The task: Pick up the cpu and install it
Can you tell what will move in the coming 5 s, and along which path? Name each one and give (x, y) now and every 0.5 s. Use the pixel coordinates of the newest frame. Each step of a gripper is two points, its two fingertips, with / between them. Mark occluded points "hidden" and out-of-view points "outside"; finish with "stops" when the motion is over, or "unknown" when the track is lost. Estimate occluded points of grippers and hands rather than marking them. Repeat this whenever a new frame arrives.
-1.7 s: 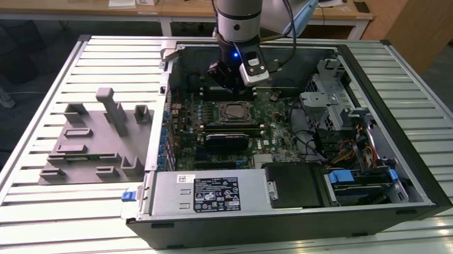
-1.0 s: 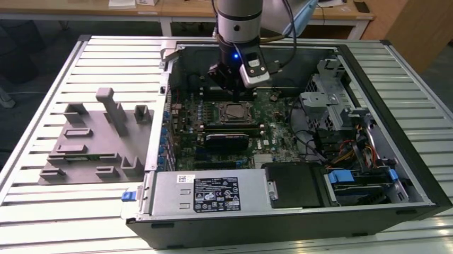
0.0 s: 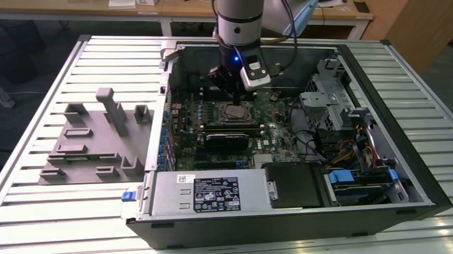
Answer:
gripper: (237, 104)/(237, 104) (237, 106)/(237, 106) (238, 109)/(237, 109) (238, 112)/(237, 112) (235, 114)/(235, 114) (234, 114)/(234, 114) (233, 115)/(233, 115) (228, 117)/(228, 117) (226, 119)/(226, 119) (224, 122)/(224, 122) (223, 121)/(222, 121)

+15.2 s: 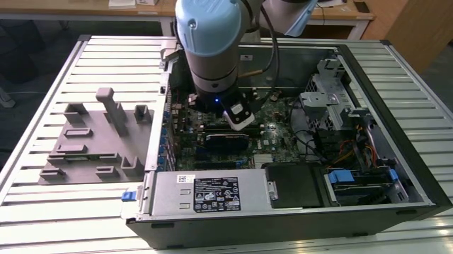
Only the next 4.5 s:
gripper: (219, 114)/(219, 114) (220, 112)/(220, 112) (222, 116)/(222, 116) (226, 117)/(226, 117) (227, 115)/(227, 115) (229, 114)/(229, 114) (232, 113)/(232, 113) (234, 111)/(234, 111) (237, 109)/(237, 109) (239, 108)/(239, 108)

